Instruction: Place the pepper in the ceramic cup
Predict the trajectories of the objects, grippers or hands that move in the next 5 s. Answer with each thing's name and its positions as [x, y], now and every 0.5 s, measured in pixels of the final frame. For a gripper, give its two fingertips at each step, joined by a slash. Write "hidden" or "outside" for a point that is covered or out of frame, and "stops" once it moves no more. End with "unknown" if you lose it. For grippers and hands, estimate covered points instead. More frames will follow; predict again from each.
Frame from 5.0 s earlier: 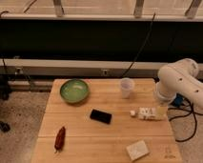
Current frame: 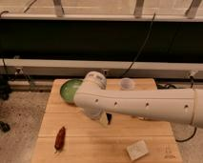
robot's right gripper: [104, 126]/[82, 115] [96, 127]/[72, 118] [91, 128]/[67, 121] [87, 130]/[63, 124] [83, 132]/[59, 127] [79, 134]/[55, 130] [77, 135]/[54, 132] [75, 138]/[52, 135] [74, 140]/[51, 138] [73, 141]/[50, 140] [73, 142]/[51, 141]

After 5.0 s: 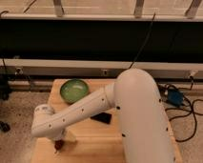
robot's right gripper: [73, 142]/[51, 141] [73, 142]/[51, 141] [74, 143]/[51, 141] [74, 143]/[52, 141] [74, 143]/[52, 140] [73, 143]/[53, 141] [67, 142]/[59, 141] [63, 141]/[60, 141] [69, 141]/[55, 139] [67, 139]/[56, 138] [67, 138]/[57, 137]

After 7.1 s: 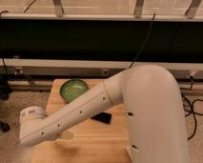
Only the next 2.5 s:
robot's right gripper: [71, 139]/[46, 136] [70, 142]/[46, 139] [70, 142]/[46, 139] [68, 141]/[44, 138] [65, 136]/[42, 134] [63, 131]/[41, 129]

